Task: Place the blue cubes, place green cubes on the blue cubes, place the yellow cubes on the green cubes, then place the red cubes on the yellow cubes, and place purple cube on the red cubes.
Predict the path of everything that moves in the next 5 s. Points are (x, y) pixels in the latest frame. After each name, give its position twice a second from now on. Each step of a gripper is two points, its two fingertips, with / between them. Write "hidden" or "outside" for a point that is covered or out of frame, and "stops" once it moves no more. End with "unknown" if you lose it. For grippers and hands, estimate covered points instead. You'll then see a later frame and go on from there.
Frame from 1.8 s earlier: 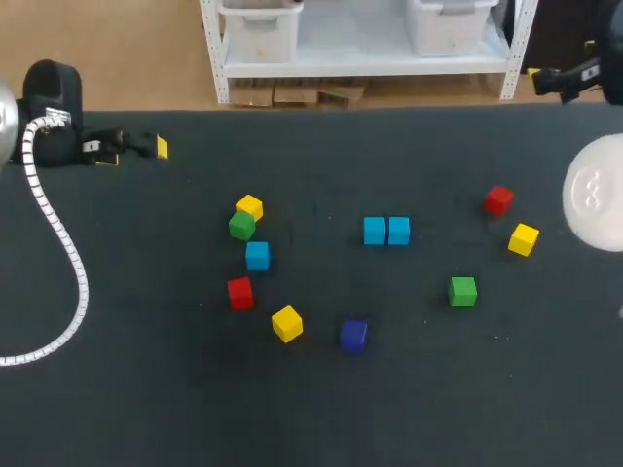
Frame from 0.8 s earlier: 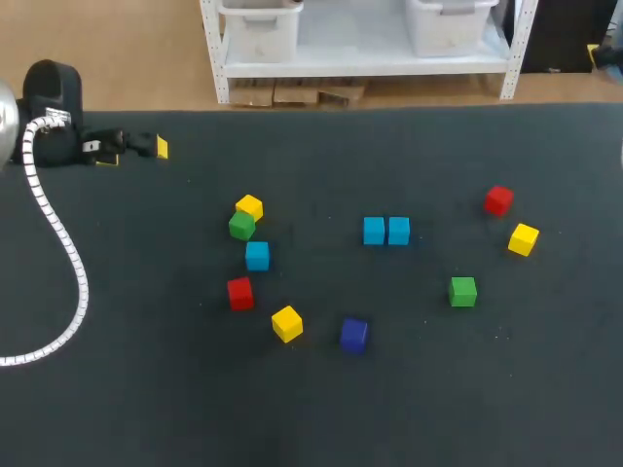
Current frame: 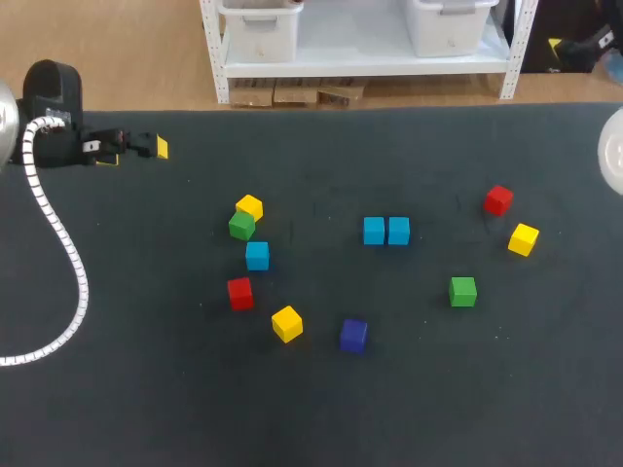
robot's left gripper: (116, 159)/(162, 153) (116, 159)/(162, 153) (116, 159)/(162, 153) (116, 159)/(162, 153) (130, 161)/(176, 172) (155, 182)/(192, 220) (209, 195)/(220, 243) (240, 205)/(246, 254) (256, 215)/(258, 264) (258, 223)/(256, 271) (257, 235)/(255, 278)

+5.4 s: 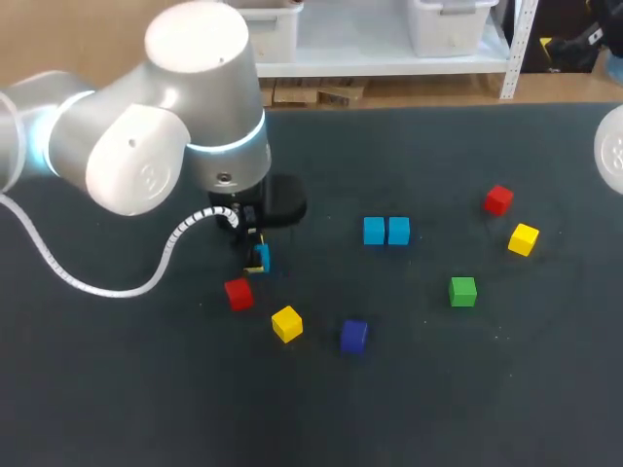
light blue cube: (258, 259) (268, 243) (287, 234) (310, 231) (330, 229) (341, 235) (349, 239) stops
robot's left gripper: (257, 247)/(256, 268) (260, 238)/(261, 253) (281, 221)/(282, 235) (305, 225)/(307, 239) (332, 218)/(333, 231) (337, 229)/(337, 242) (348, 231)/(348, 244) (351, 227)/(351, 240) stops

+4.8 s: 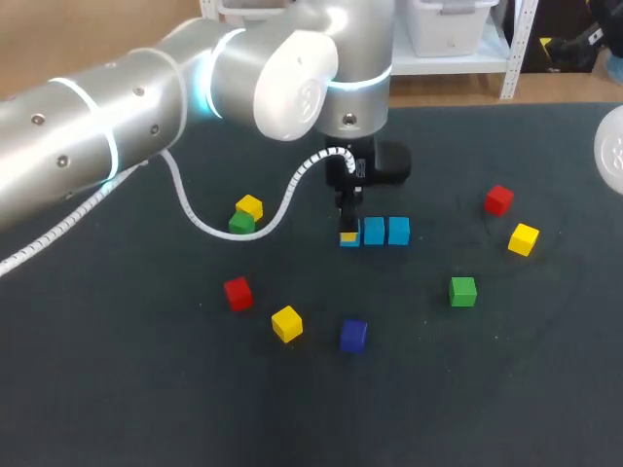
green cube: (241, 226) (241, 226) (241, 226) (241, 226) (241, 226) (241, 226) (242, 226) (246, 225) (265, 221) (283, 218) (310, 215)
robot's left gripper: (349, 224)/(349, 237) (350, 223)/(350, 241) (340, 200)/(347, 236) (298, 175)/(316, 210) (248, 171)/(278, 203) (221, 196)/(252, 229) (220, 207)/(250, 234) (232, 216)/(247, 231) (242, 212)/(251, 224) (266, 203)/(269, 218) (301, 208)/(304, 223)

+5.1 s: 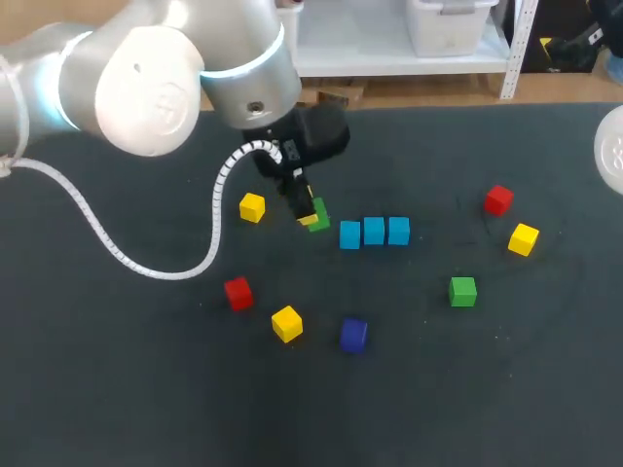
green cube: (315, 215) (307, 217) (305, 222) (329, 220) (350, 218) (358, 216) stops
robot's left gripper: (306, 204)/(309, 219) (296, 205)/(301, 220) (295, 206)/(299, 221) (322, 209)/(320, 225) (350, 203)/(348, 217) (355, 201)/(354, 214) (359, 208)/(358, 221) (357, 207)/(356, 220) (353, 206)/(353, 219) (354, 206)/(354, 222) (350, 186)/(350, 224)

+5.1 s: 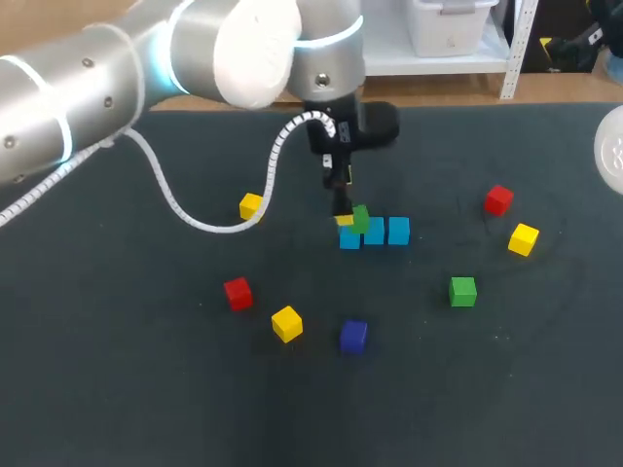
robot's left gripper: (345, 182)/(346, 220) (316, 176)/(317, 216) (348, 193)/(346, 234) (359, 193)/(358, 232) (358, 192)/(357, 229) (358, 196)/(358, 226) (360, 205)/(359, 222) (360, 207)/(360, 220) (360, 209)/(360, 222) (361, 206)/(360, 231) (356, 181)/(354, 217)

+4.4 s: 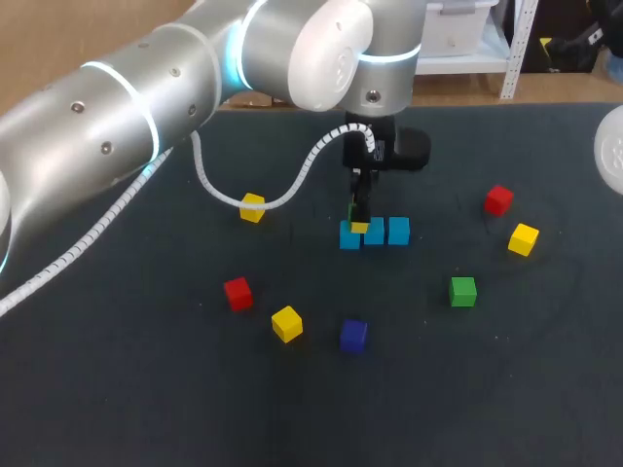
robot's left gripper: (361, 208)/(360, 228) (361, 188)/(359, 223) (329, 168)/(328, 205) (286, 161)/(293, 203) (242, 153)/(256, 202) (182, 149)/(213, 196) (159, 139)/(196, 182) (158, 135)/(193, 175) (140, 127)/(178, 166) (146, 128)/(181, 167) (146, 128)/(181, 167)

